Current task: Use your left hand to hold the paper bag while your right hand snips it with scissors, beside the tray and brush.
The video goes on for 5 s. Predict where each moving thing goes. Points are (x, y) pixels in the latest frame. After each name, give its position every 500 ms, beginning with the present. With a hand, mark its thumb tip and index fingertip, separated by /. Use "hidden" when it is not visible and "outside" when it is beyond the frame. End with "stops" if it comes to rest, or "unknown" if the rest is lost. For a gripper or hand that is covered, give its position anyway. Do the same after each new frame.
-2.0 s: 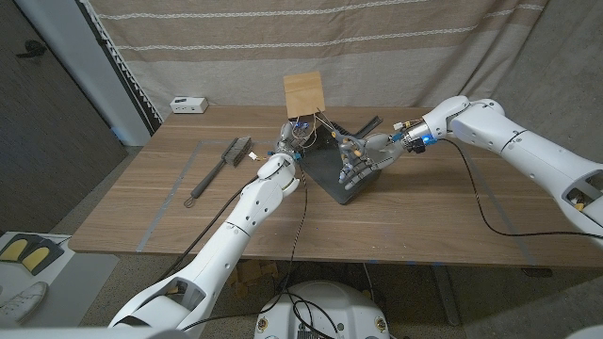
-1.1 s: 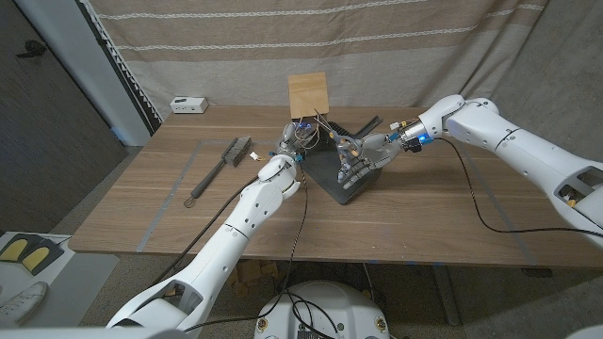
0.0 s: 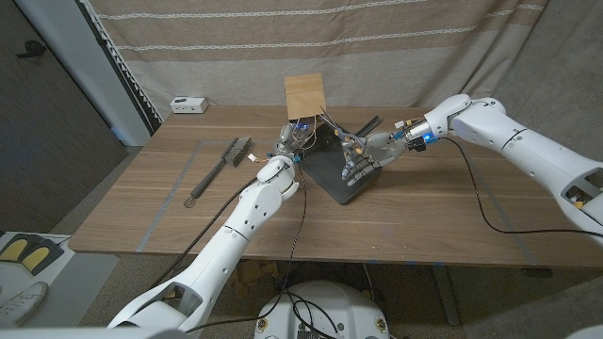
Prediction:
brown paper bag: (304, 97) (303, 96) (307, 97) (314, 100) (318, 101) (324, 103) (327, 105) stops
left robot hand: (302, 122)/(297, 116) (301, 121)/(295, 115) (304, 122)/(298, 115) (310, 125)/(304, 118) (314, 126)/(309, 119) (318, 127)/(314, 120) (322, 128)/(318, 122) stops

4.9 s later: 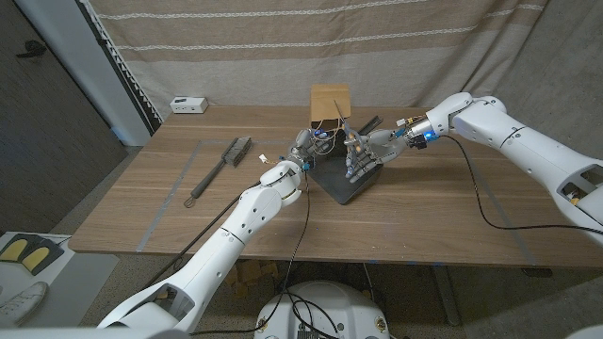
brown paper bag: (330, 105) (326, 103) (324, 102) (323, 102) stops
right robot hand: (346, 131)/(348, 175) (343, 132)/(348, 176) (341, 133)/(349, 177) (341, 133)/(351, 178) (341, 133)/(352, 178) (342, 133)/(352, 178) (342, 135)/(354, 179) (343, 136)/(359, 176) (345, 137)/(363, 170) (346, 137)/(360, 164) (346, 137)/(357, 160)

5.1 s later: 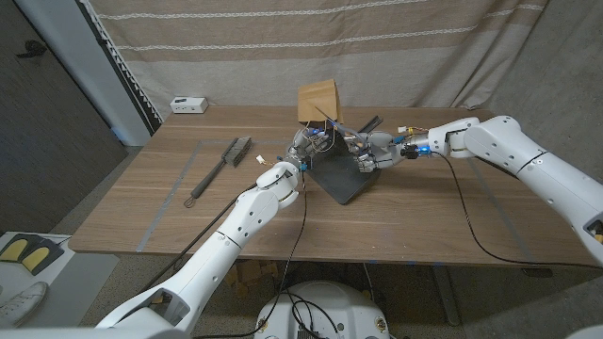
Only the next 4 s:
brown paper bag: (318, 104) (315, 104) (314, 104) (308, 103) (302, 102) (298, 103) (293, 103) (287, 101) (284, 101)
grey-handled scissors: (342, 128) (343, 130) (342, 129) (340, 129) (338, 128) (332, 130) stops
left robot hand: (318, 127)/(313, 121) (315, 128)/(310, 121) (313, 128)/(308, 121) (309, 127)/(303, 121) (304, 126)/(299, 120) (299, 127)/(293, 121) (295, 126)/(289, 120) (290, 125)/(284, 118) (287, 125)/(281, 118)

